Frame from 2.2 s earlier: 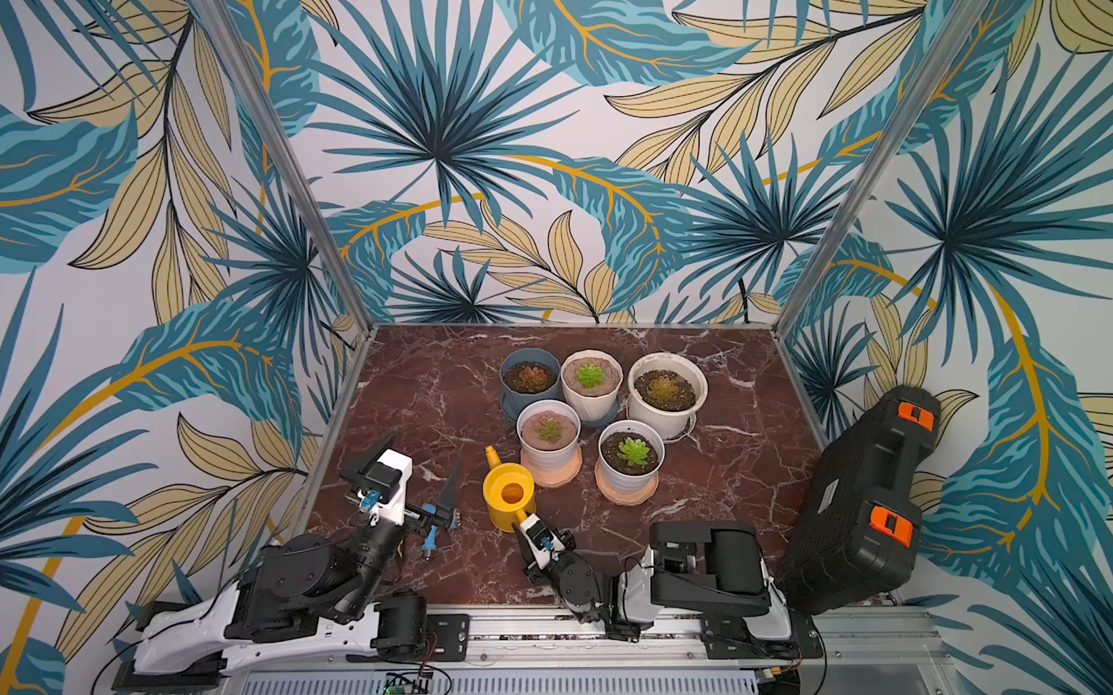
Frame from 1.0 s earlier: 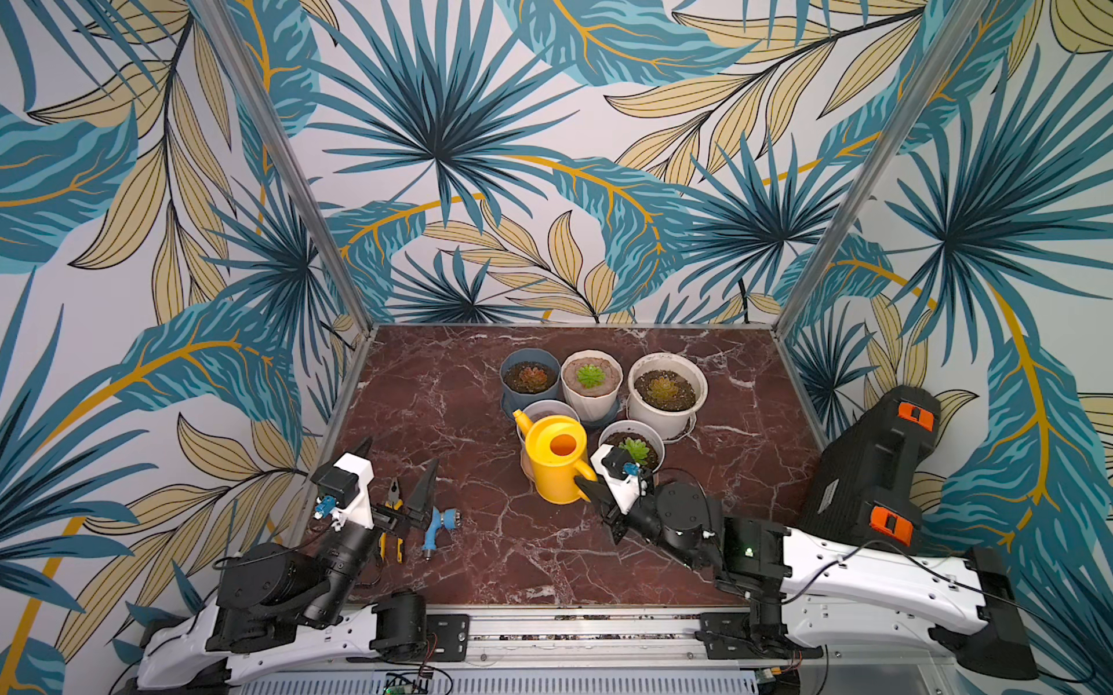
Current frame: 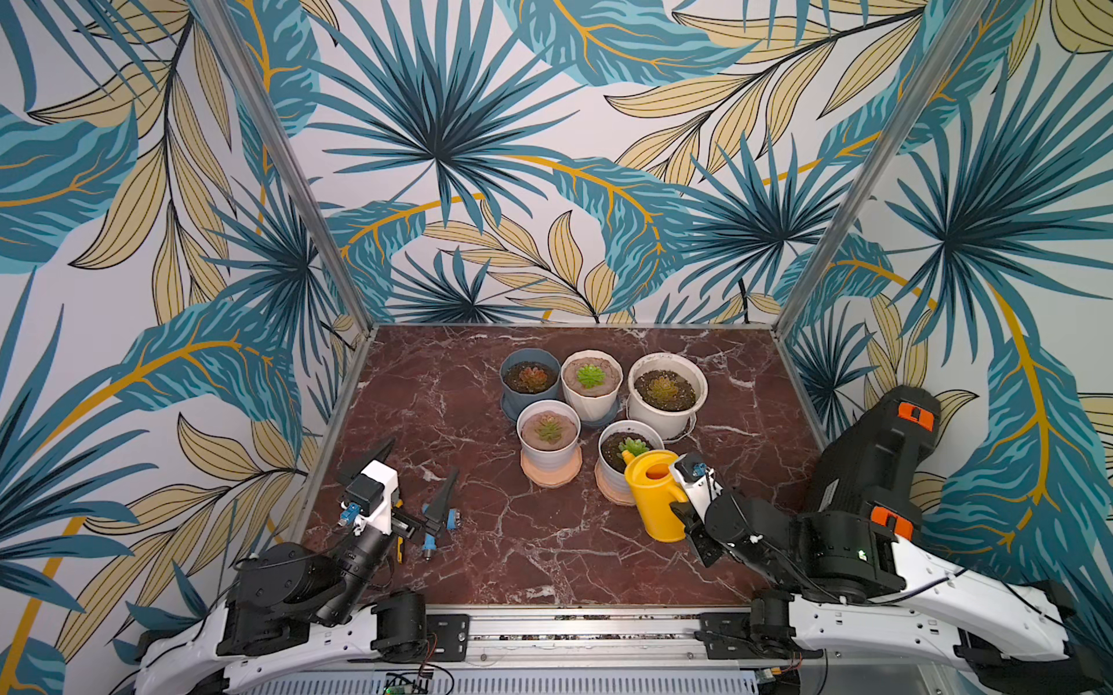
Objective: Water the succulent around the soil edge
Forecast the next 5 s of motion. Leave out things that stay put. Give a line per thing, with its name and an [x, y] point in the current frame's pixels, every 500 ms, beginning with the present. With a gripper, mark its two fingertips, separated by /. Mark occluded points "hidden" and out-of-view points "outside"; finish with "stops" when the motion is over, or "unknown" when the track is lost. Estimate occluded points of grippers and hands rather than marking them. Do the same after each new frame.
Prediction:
yellow watering can: [656, 493] [645, 492] [639, 484] [637, 477] [636, 476] [635, 471] [635, 468] [641, 463] [647, 459] [655, 457] [661, 452]
right gripper: [673, 507]/[683, 497] [661, 506]/[671, 496] [655, 499]/[665, 489] [653, 490]/[664, 480] [649, 485]/[660, 475] [646, 479]/[658, 468] [644, 475]/[656, 464] [649, 466]/[660, 456] [655, 461]/[666, 451] [663, 458]/[673, 448] [667, 452]/[677, 442]

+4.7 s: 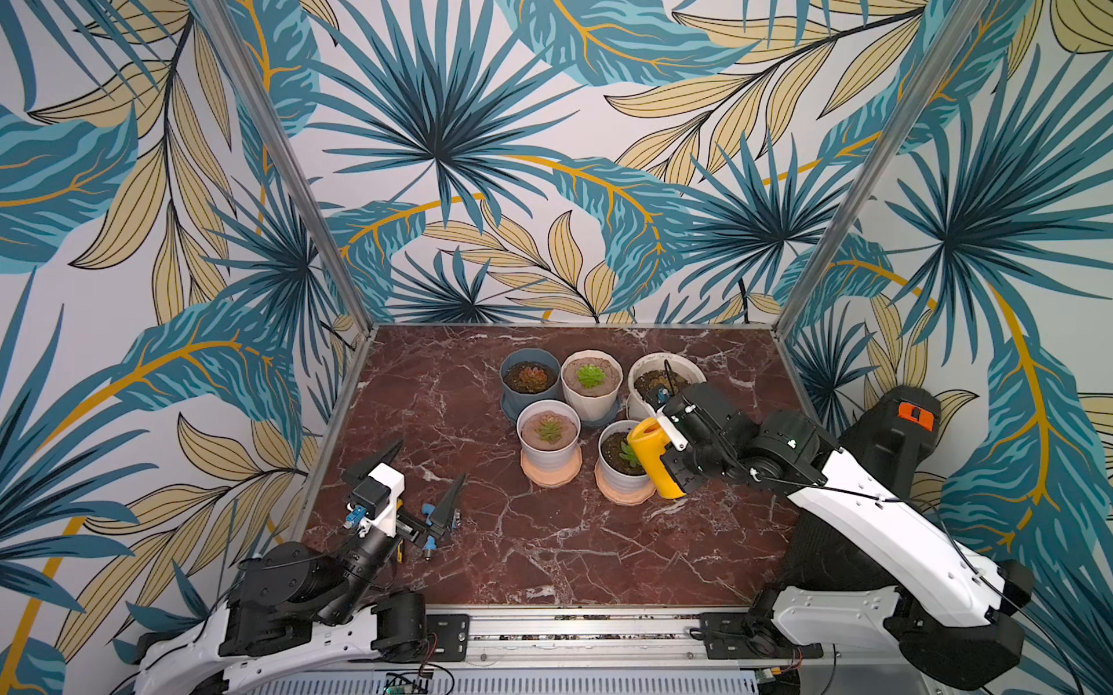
yellow watering can: [659, 455] [664, 454] [671, 459] [675, 466] [682, 475] [685, 481] [684, 485] [680, 489] [671, 490] [660, 482] [651, 469]
right gripper: [666, 457]/[676, 447] [670, 455]/[681, 444] [680, 460]/[690, 450] [682, 468]/[693, 457] [692, 474]/[701, 464] [697, 479]/[706, 469] [697, 482]/[705, 472] [692, 485]/[701, 475] [683, 486]/[691, 475] [672, 478]/[681, 468] [665, 469]/[675, 458]

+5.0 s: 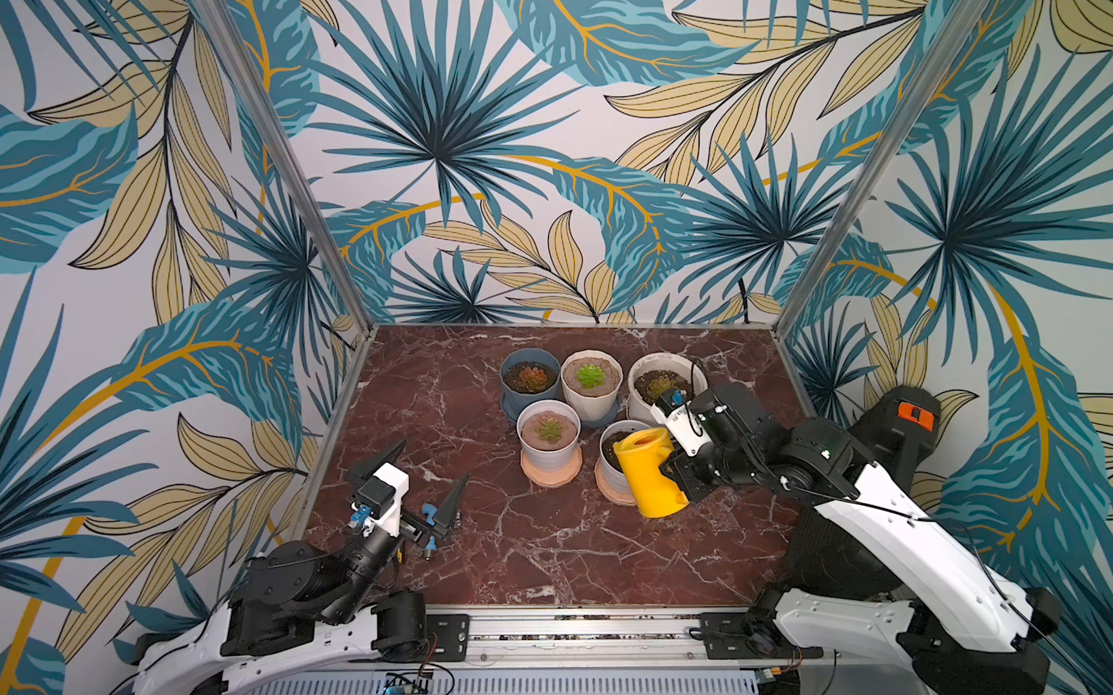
yellow watering can: [649, 471] [681, 437] [661, 405] [673, 405] [673, 414] [671, 405] [666, 394] [670, 388] [677, 379] [673, 379] [687, 372]
right gripper: [663, 469]/[673, 459] [700, 461]/[709, 452] [673, 415]/[684, 408] [682, 408]/[692, 399] [678, 407]/[689, 398] [673, 394]/[683, 386] [661, 379]/[671, 370] [664, 371]/[674, 362] [672, 362]/[682, 354] [668, 360]/[678, 351] [683, 353]/[694, 344]

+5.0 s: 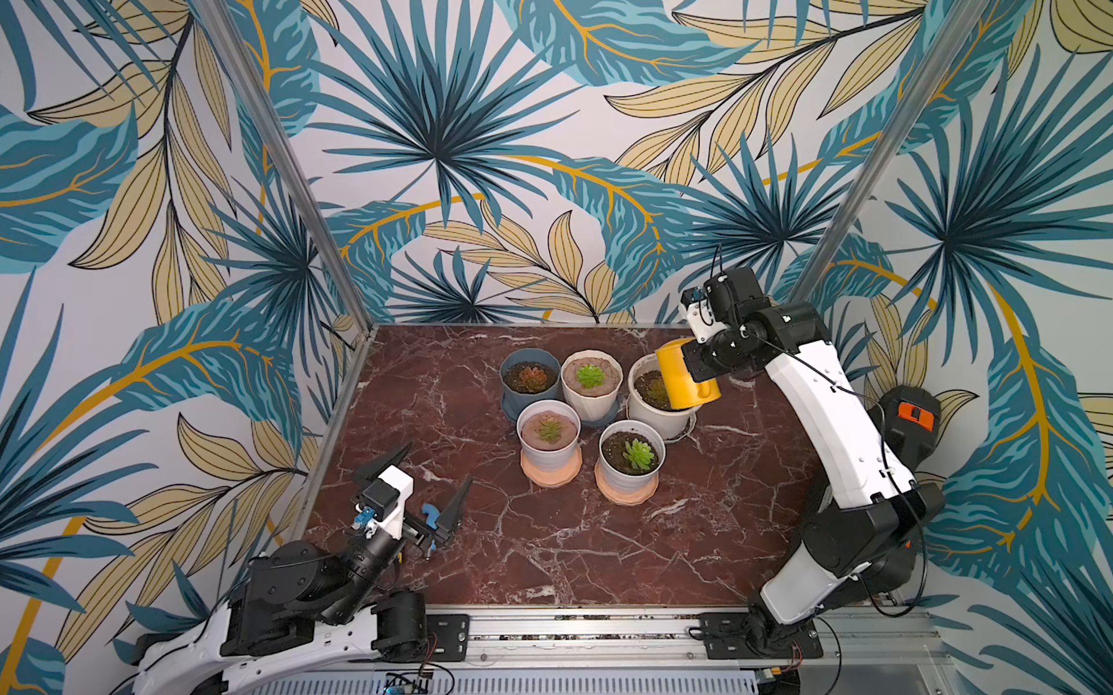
yellow watering can: [687, 372] [690, 372] [706, 383] [705, 387] [714, 399] [712, 406] [715, 405] [710, 422] [708, 422] [700, 423] [697, 424]
right gripper: [683, 353]/[694, 344] [687, 353]/[697, 344] [704, 366]/[713, 357] [702, 368]/[711, 360] [716, 385]/[723, 375] [716, 391]/[723, 380] [720, 400]/[727, 389] [717, 419]/[723, 408] [715, 419]/[722, 408] [709, 417]/[716, 407] [706, 419]/[713, 409]

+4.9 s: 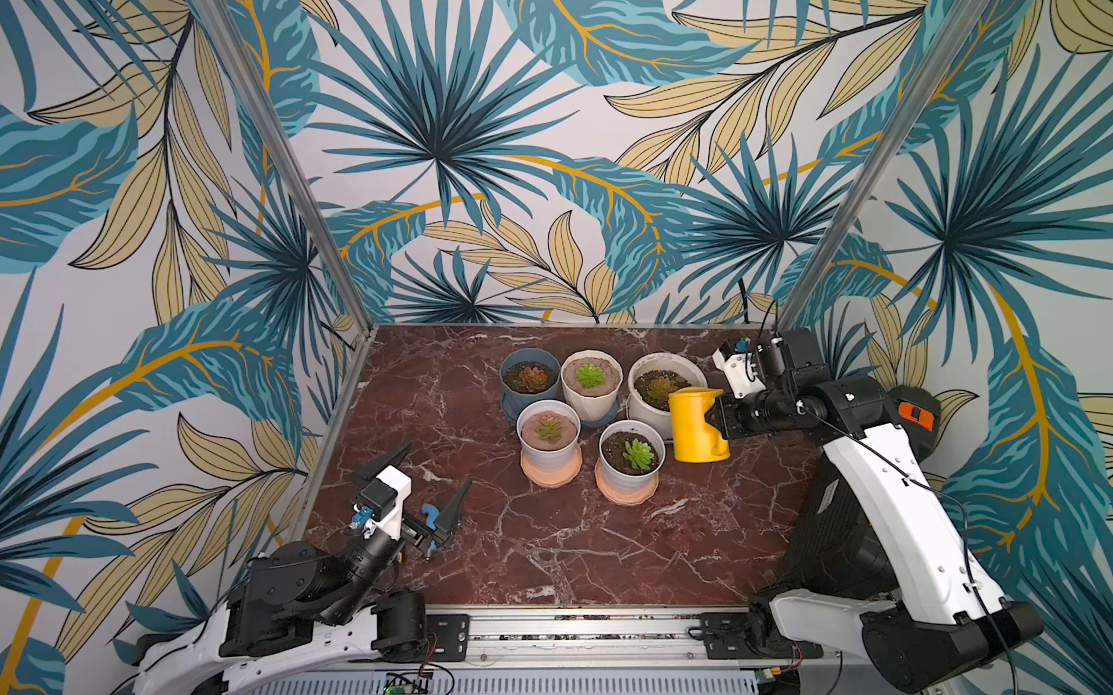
yellow watering can: [697, 424] [696, 426] [687, 419] [682, 415] [674, 404] [671, 400] [670, 391] [673, 385] [697, 389] [715, 394] [737, 369]
right gripper: [706, 419]/[713, 408] [704, 420]/[711, 410] [696, 412]/[703, 401] [690, 407]/[697, 397] [681, 396]/[688, 385] [677, 392]/[684, 381] [676, 384]/[683, 374] [681, 384]/[688, 374] [705, 399]/[715, 392] [716, 406]/[727, 402] [731, 375]/[744, 374]

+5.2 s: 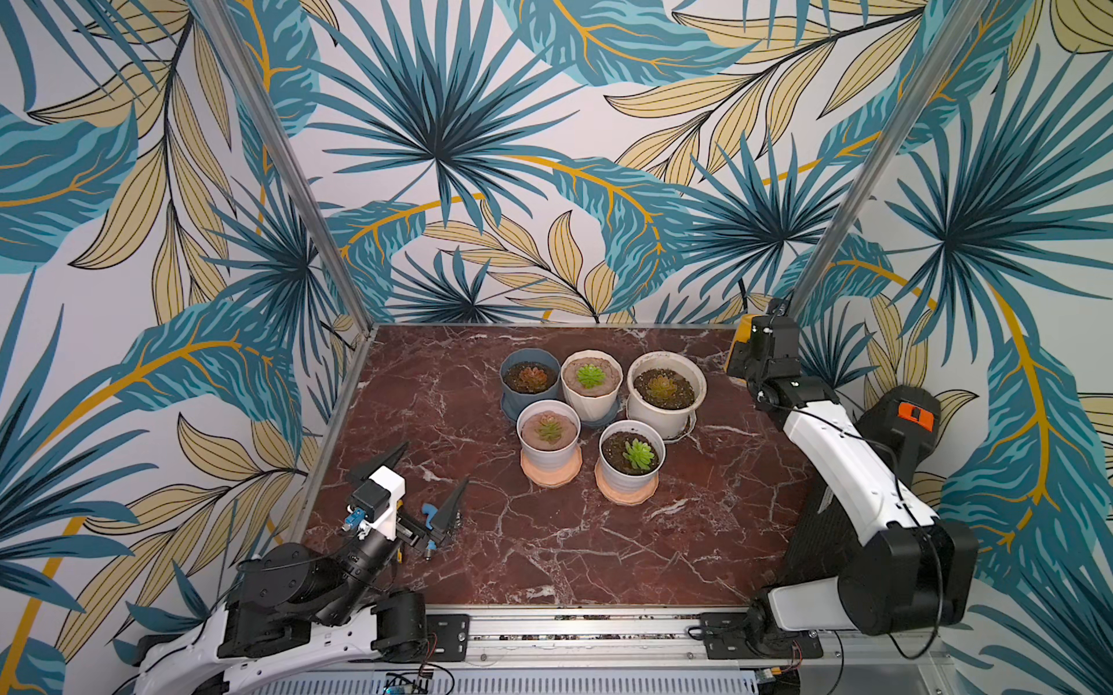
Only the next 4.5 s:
yellow watering can: [748, 351] [734, 368] [735, 369] [734, 376] stops
left gripper: [407, 443]/[468, 478] [409, 443]/[470, 478] [414, 443]/[475, 480] [415, 443]/[476, 480] [419, 443]/[480, 480] [423, 441]/[483, 481] [431, 440]/[490, 478] [450, 405]/[512, 432] [435, 399]/[497, 411] [400, 414]/[463, 414]
right gripper: [739, 353]/[751, 353] [727, 358]/[739, 356] [731, 362]/[744, 362] [729, 379]/[746, 379] [722, 398]/[753, 397] [711, 415]/[765, 414] [703, 424]/[767, 424] stops

